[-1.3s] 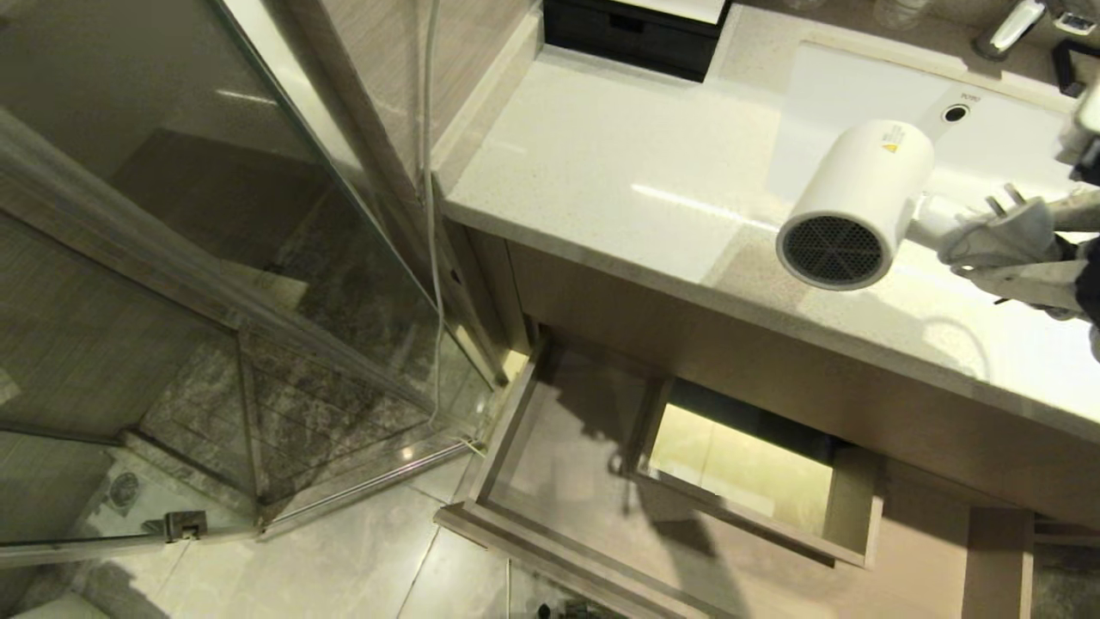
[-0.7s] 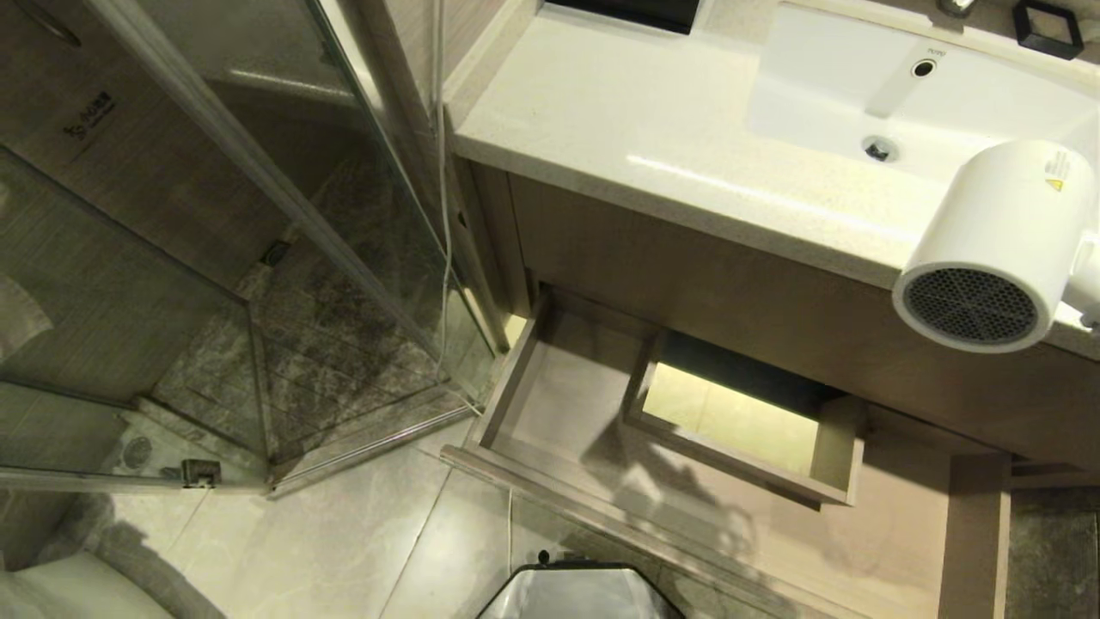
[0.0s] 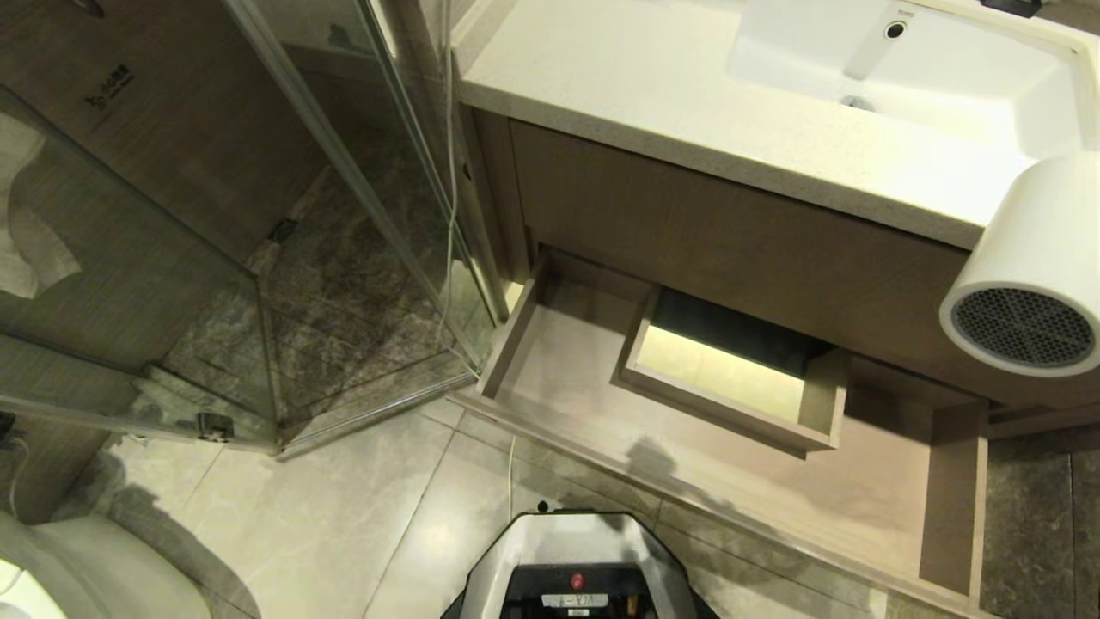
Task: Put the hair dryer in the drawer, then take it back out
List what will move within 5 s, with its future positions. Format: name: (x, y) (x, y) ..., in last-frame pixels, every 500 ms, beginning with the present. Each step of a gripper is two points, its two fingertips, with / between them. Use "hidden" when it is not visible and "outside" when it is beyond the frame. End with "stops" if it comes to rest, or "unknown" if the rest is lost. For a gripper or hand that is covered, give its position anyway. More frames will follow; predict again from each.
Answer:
white hair dryer: (1052, 270) (1056, 281) (1059, 292) (1061, 303) (1058, 311) (1054, 320) (1052, 328) stops
wooden drawer: (725, 430) (727, 413) (729, 395) (733, 382) (745, 381) (756, 380) (765, 384) (767, 398) (773, 415) (729, 408) (660, 386)

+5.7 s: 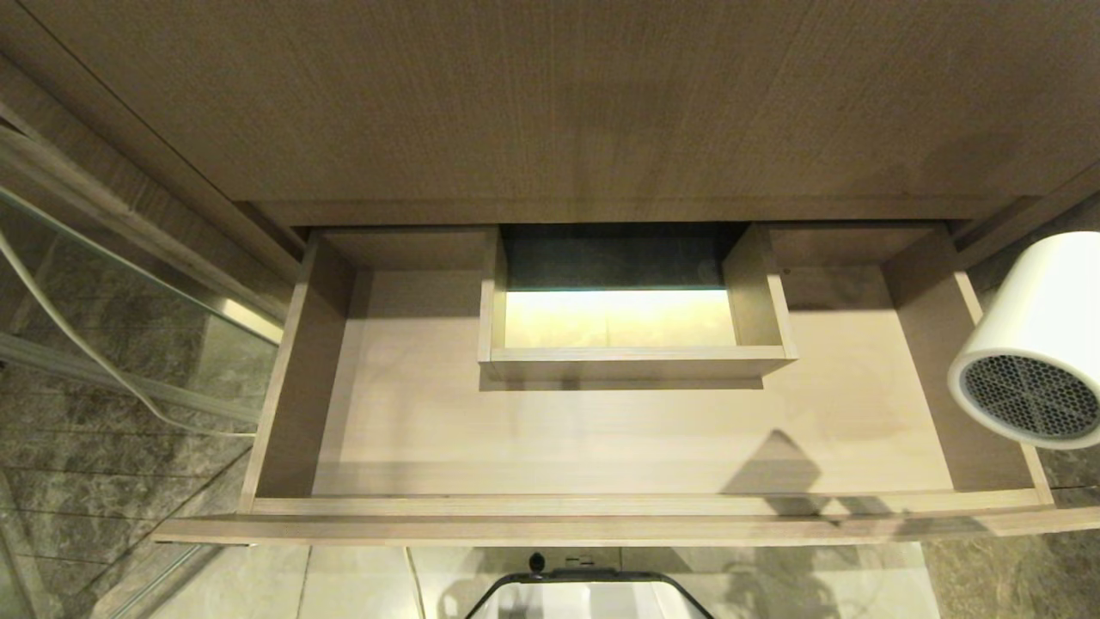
white hair dryer: (1050, 342) (1021, 346) (980, 347) (913, 339) (873, 329) (856, 325) (854, 325) (854, 325) (854, 325) (854, 325) (840, 281)
wooden drawer: (636, 382) (636, 382) (636, 382) (636, 382) (636, 382) (636, 382) (636, 382) (636, 382) (636, 382) (636, 382) (633, 330)
robot's right gripper: outside outside (1055, 422)/(1098, 394) (968, 388)/(1003, 369) (891, 355)/(919, 341) (863, 347)/(903, 328) (919, 319)/(973, 296) (1049, 412)/(1051, 410) outside (1065, 565)/(1067, 564) (1026, 499)/(1028, 498)

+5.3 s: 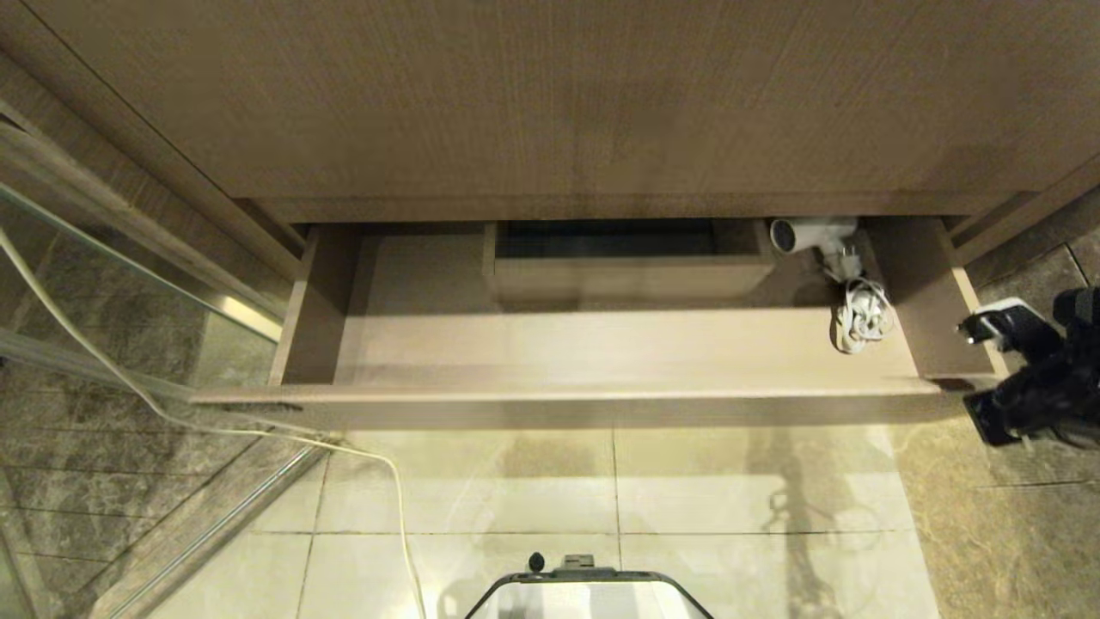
wooden drawer: (631, 301) (626, 203) stops
robot's right gripper: (975, 387)/(978, 386) (983, 385)/(985, 385) (1035, 444)/(1038, 442) (1071, 521)/(1074, 520) outside outside outside outside outside (968, 345)/(968, 342) (760, 307)/(767, 295)

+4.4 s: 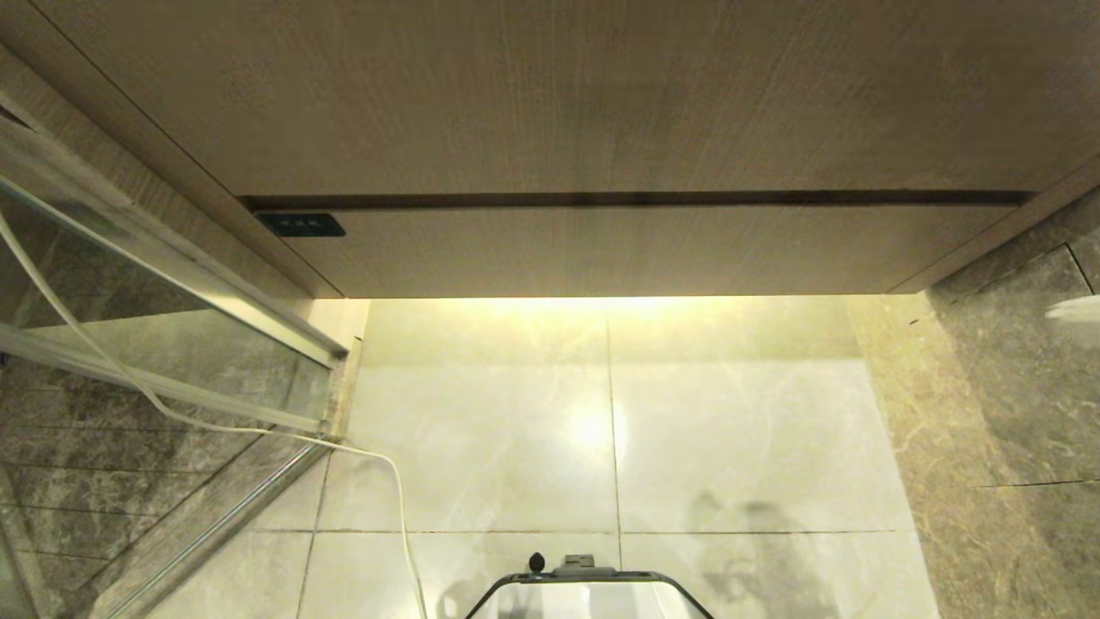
wooden drawer: (626, 194) (626, 194) (626, 194) (626, 194) (626, 194) (626, 194) (626, 194) (626, 194) (626, 194) (626, 209) (627, 246)
robot's right gripper: (1065, 321)/(1065, 318) (785, 292)/(787, 289) (699, 317)/(725, 270) (689, 293)/(728, 223) (683, 276)/(730, 202) (676, 266)/(721, 193) (660, 272)/(697, 199) (653, 276)/(686, 203) (659, 293)/(687, 223) (703, 326)/(729, 257) (717, 339)/(743, 270)

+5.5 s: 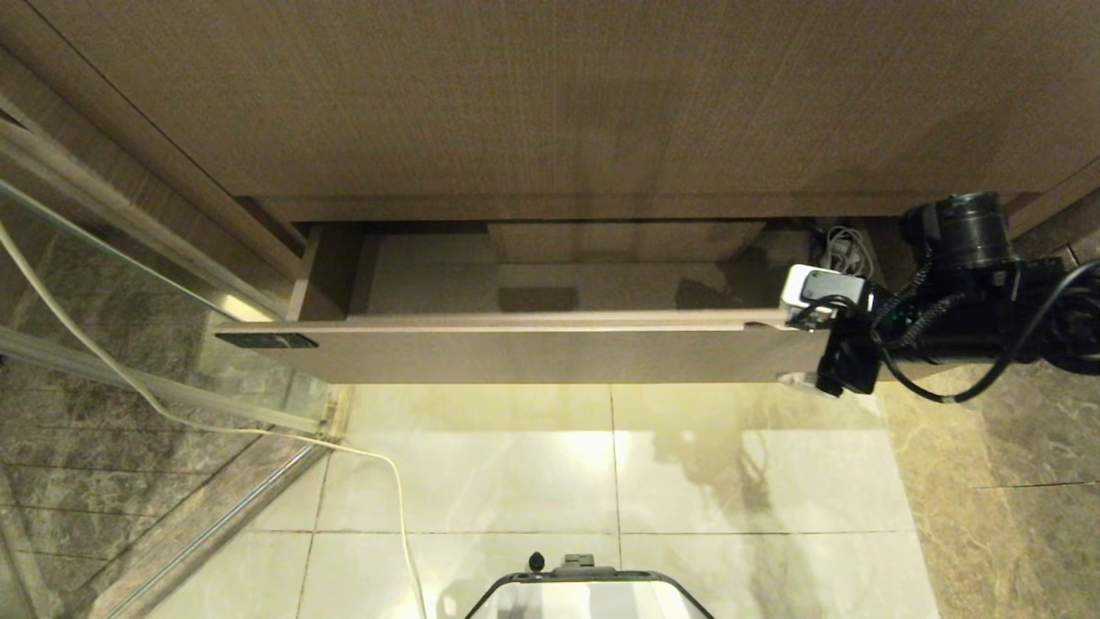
white hair dryer: (822, 206) (827, 230) (833, 256) (839, 278) (846, 297) (850, 309) (851, 309) (851, 309) (851, 309) (851, 311) (863, 303)
wooden drawer: (629, 261) (629, 283) (631, 306) (633, 335) (634, 358) (636, 374) stops
robot's right gripper: (779, 384)/(803, 305) (891, 458)/(931, 368) (952, 491)/(1013, 394) (990, 477)/(1062, 421) (1005, 417)/(1008, 415) (942, 341)/(946, 339) (899, 352)/(945, 336) (849, 357)/(904, 341) (830, 346)/(887, 330) (841, 347)/(873, 338) (855, 334)/(883, 326)

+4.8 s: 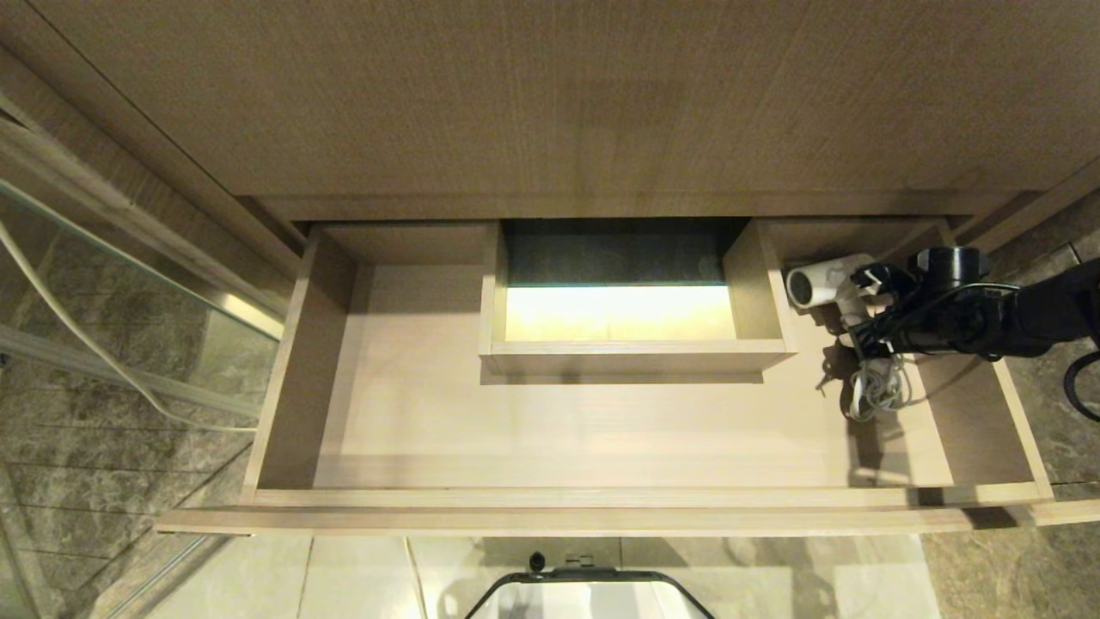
white hair dryer: (851, 313) (881, 287) (917, 270) (973, 270) (1053, 290) (1087, 317) (1095, 345) (1097, 358) (1096, 366) stops
wooden drawer: (636, 375) (636, 375) (636, 375) (636, 375) (636, 375) (636, 375) (636, 375) (603, 374) (540, 381) (524, 386) (552, 382)
robot's right gripper: (846, 343)/(874, 335) (876, 313)/(904, 305) (934, 291)/(967, 278) (993, 307)/(1032, 291) outside outside outside outside outside stops

